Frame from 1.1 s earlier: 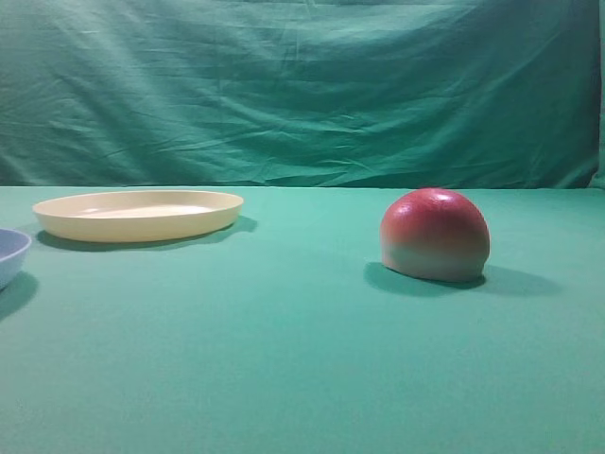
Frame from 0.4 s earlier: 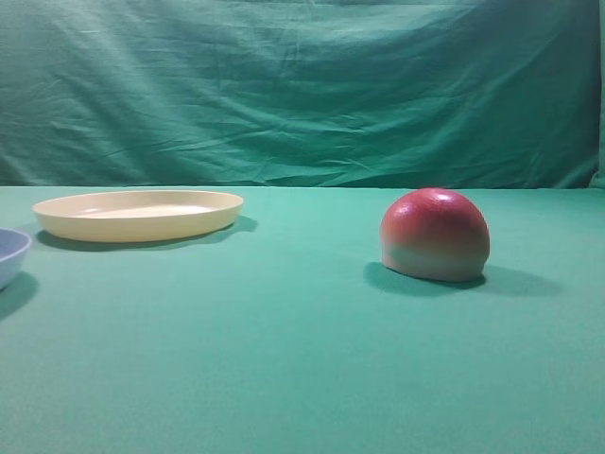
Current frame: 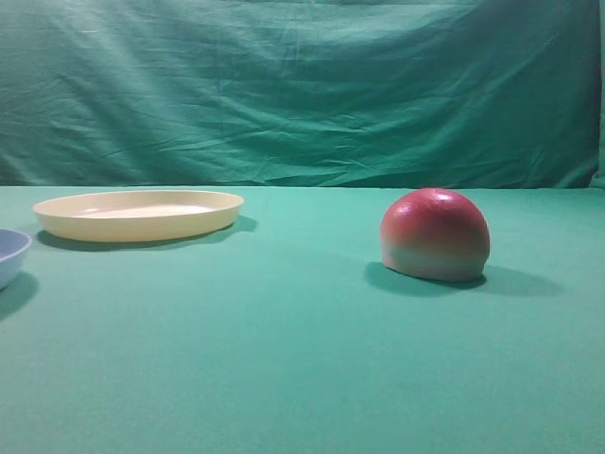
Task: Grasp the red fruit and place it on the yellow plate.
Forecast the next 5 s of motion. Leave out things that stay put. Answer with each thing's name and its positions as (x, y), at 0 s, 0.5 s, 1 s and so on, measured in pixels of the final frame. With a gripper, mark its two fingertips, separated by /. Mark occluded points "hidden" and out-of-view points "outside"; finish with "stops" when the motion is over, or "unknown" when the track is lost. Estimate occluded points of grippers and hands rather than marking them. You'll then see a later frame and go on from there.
red fruit: (435, 235) (435, 235) (435, 235) (435, 235) (435, 235) (435, 235) (439, 234) (372, 186) (207, 80) (146, 80) (134, 131)
black robot gripper: outside outside outside outside (468, 76)/(529, 84) (396, 158)/(507, 168) (396, 253)/(491, 239) (336, 210)/(404, 187) (172, 93)/(232, 83) outside outside

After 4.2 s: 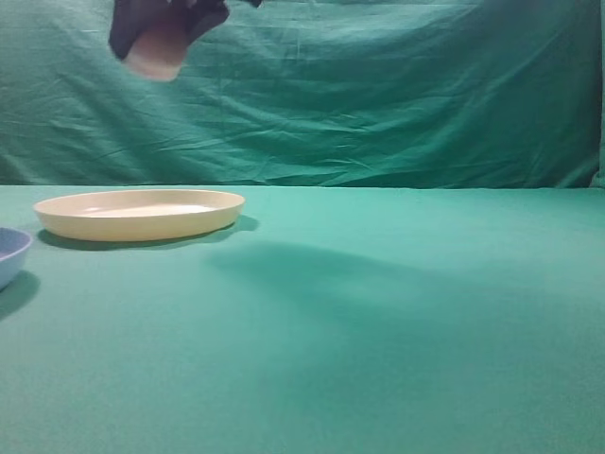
red fruit: (154, 46) (142, 96) (130, 147) (118, 197) stops

